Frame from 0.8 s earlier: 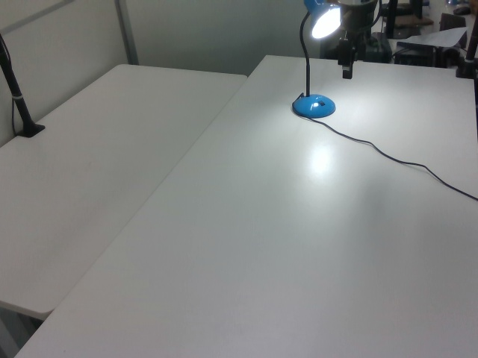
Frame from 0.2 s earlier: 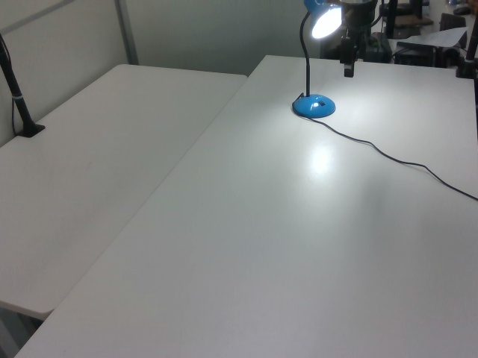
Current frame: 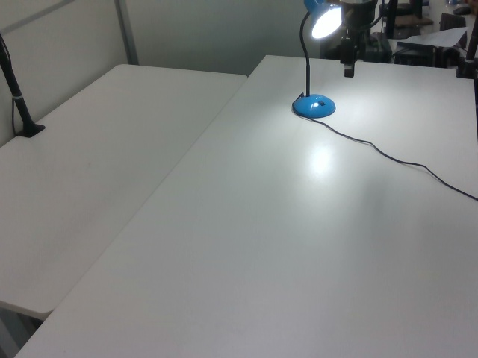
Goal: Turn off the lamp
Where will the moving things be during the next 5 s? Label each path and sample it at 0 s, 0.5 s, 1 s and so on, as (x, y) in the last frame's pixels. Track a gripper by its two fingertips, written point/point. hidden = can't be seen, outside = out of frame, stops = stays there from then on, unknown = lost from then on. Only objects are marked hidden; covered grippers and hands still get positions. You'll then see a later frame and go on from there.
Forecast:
gripper: (360, 60)/(350, 76) (356, 71)/(354, 74) (356, 71)/(356, 71) (350, 64)/(350, 64) (342, 70)/(342, 70) (331, 91)/(331, 91) (327, 102)/(326, 102) (324, 104)/(324, 104) stops

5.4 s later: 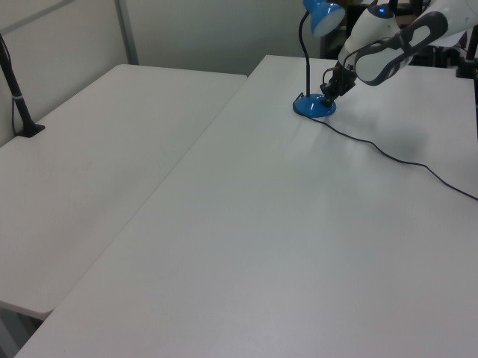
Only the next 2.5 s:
gripper: (328, 105)/(327, 105) (324, 100)/(323, 101) (335, 82)/(335, 82) (343, 70)/(340, 75) (347, 59)/(339, 74) (350, 54)/(340, 70)

